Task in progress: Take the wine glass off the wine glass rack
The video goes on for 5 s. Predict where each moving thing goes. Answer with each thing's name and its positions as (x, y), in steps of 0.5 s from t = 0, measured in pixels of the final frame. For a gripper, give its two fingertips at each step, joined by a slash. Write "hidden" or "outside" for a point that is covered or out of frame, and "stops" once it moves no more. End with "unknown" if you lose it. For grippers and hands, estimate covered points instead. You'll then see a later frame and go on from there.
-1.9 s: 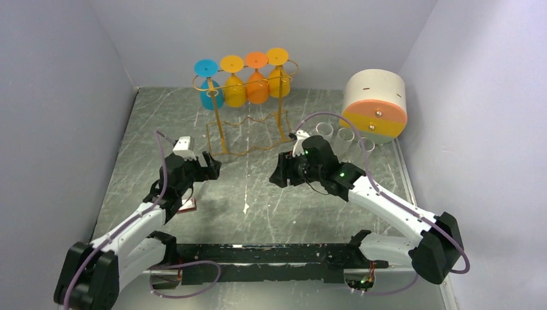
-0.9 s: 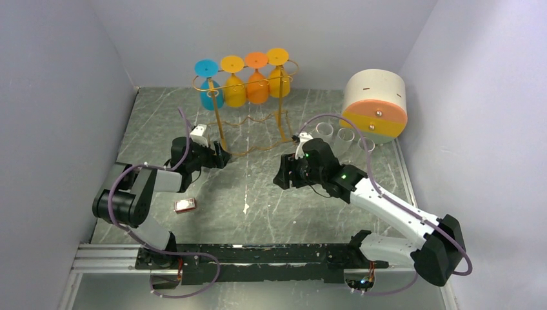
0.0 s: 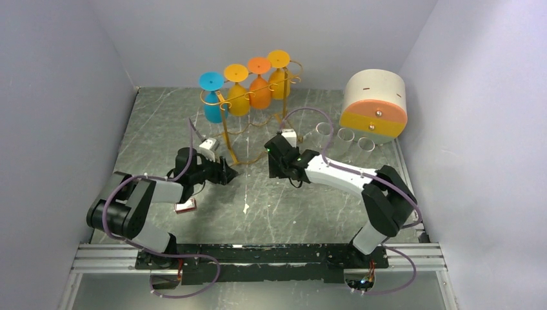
gold wire wine glass rack: (251, 112) (253, 114) (252, 113) (247, 113) (241, 114) stops
blue wine glass: (214, 98) (215, 102) (213, 105) (210, 114) (210, 123) stops
yellow wine glass: (237, 90) (238, 93) (235, 94) (228, 98) (220, 104) stops
orange wine glass: (260, 83) (261, 84) (255, 83) (243, 84) (232, 86) stops
yellow wine glass: (279, 75) (279, 75) (272, 73) (257, 72) (240, 70) (234, 71) stops
robot's left gripper: (227, 169)/(238, 174) (232, 174)/(242, 179) (235, 176)/(245, 182) (243, 182)/(252, 189) (256, 183)/(266, 190) (260, 180)/(272, 189) (255, 175)/(271, 185) (238, 199)/(254, 207) (215, 199)/(232, 188) (200, 204)/(212, 184) (169, 210)/(179, 188)
robot's right gripper: (274, 171)/(288, 170) (275, 165)/(284, 166) (271, 159)/(280, 158) (266, 156)/(275, 155) (266, 150)/(275, 149) (267, 146)/(276, 145) (267, 137)/(278, 137) (275, 147)/(287, 147) (281, 153)/(293, 154) (284, 158)/(296, 158) (284, 158)/(296, 159)

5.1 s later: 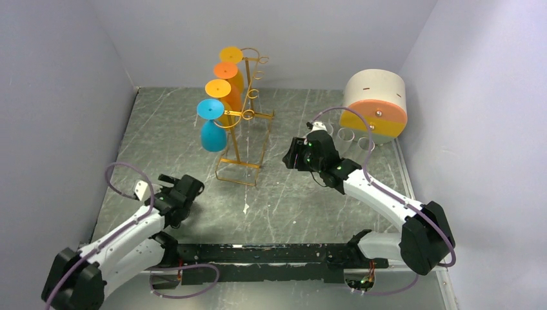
robot's left gripper: (168, 206)/(177, 183) (177, 194)/(189, 172) (192, 199)/(205, 179) (175, 201)/(185, 179) (165, 175)/(180, 155) (158, 130)/(178, 115) (178, 112)/(195, 103) (190, 112)/(202, 107) (194, 106)/(199, 104) stops

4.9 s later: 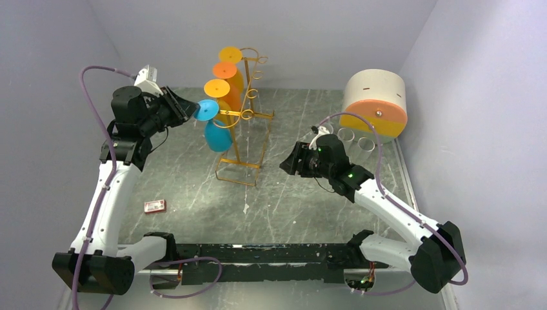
blue wine glass: (213, 126) (208, 124) (211, 124) (212, 123) (206, 119) (199, 114) (192, 115) (187, 119) (201, 149) (216, 180) (228, 187)
robot's left gripper: (195, 107)/(198, 105) (196, 106)/(196, 106) (194, 108)/(196, 108) (198, 111)/(201, 110) (197, 108)/(198, 107) (194, 103)/(195, 103) (191, 101)/(192, 101) (179, 111)/(180, 110) (181, 151)/(182, 151) (210, 176)/(210, 176) (221, 180)/(221, 180)
robot's right gripper: (281, 165)/(294, 166) (281, 165)/(293, 166) (281, 164)/(293, 165) (281, 164)/(294, 166) (281, 163)/(294, 165) (281, 163)/(293, 164) (281, 162)/(294, 164) (282, 161)/(295, 163) (279, 164)/(290, 163) (261, 176)/(268, 173) (246, 189)/(251, 187)

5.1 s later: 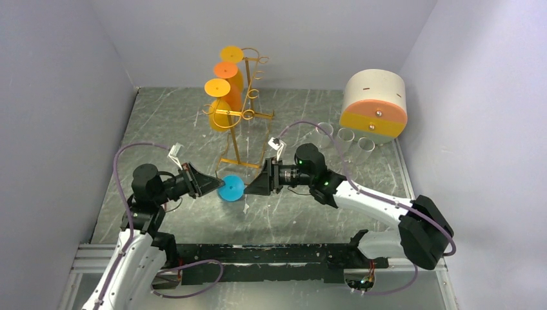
blue wine glass: (231, 188) (242, 195) (245, 193) (246, 191) (245, 190) (244, 188) (245, 186) (248, 186) (251, 187) (253, 188) (255, 189)
robot's left gripper: (223, 182)/(223, 182) (233, 189)/(233, 189) (236, 197)/(238, 199) (244, 205)/(244, 206) (245, 201)/(245, 201) (244, 198)/(244, 198) (243, 201)/(243, 202) (243, 204)/(243, 205) (242, 213)/(241, 214) (242, 214)/(241, 215) (242, 215)/(241, 219)
robot's right gripper: (244, 190)/(249, 188) (245, 189)/(245, 189) (249, 189)/(249, 189) (249, 190)/(250, 190) (250, 191)/(250, 191) (250, 193)/(252, 189) (270, 170)/(277, 167) (276, 157)/(288, 153) (270, 158)/(275, 155) (260, 168)/(262, 165) (265, 167)/(264, 166)

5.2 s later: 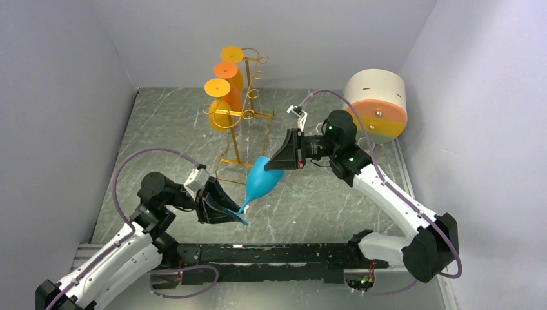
blue wine glass: (256, 189) (258, 188) (259, 188) (262, 183) (279, 170) (295, 176) (301, 160) (299, 151) (299, 149) stops
robot's left gripper: (243, 210)/(241, 217) (242, 210)/(241, 213) (242, 210)/(241, 215) (236, 191)/(240, 213) (218, 172)/(234, 188) (185, 173)/(209, 170) (175, 175)/(198, 169) stops
robot's right gripper: (265, 167)/(264, 166) (265, 166)/(266, 165) (268, 168)/(268, 168) (271, 168)/(271, 167) (285, 160)/(285, 160) (291, 166)/(292, 166) (295, 153)/(296, 152) (291, 144)/(292, 144) (290, 141)/(291, 141) (289, 139)/(290, 139) (287, 138)/(293, 136)

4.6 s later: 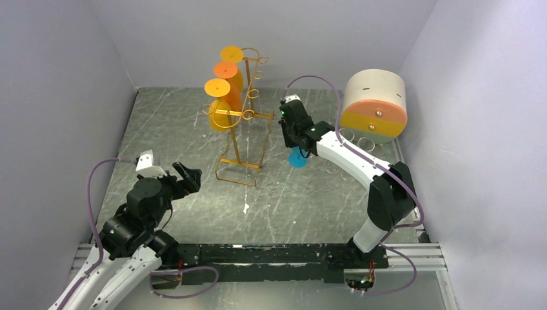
robot's left gripper: (176, 176)/(199, 169) (176, 176)/(199, 169) (176, 176)/(200, 170) (179, 177)/(203, 171) (185, 177)/(209, 170) (165, 155)/(183, 140) (169, 97)/(186, 87) (190, 85)/(203, 77) (204, 83)/(214, 79) (206, 86)/(215, 83) (208, 88)/(214, 87)
robot's right gripper: (289, 139)/(291, 138) (286, 138)/(293, 136) (285, 131)/(294, 129) (285, 139)/(295, 139) (280, 147)/(289, 145) (284, 148)/(297, 146) (288, 152)/(302, 150) stops

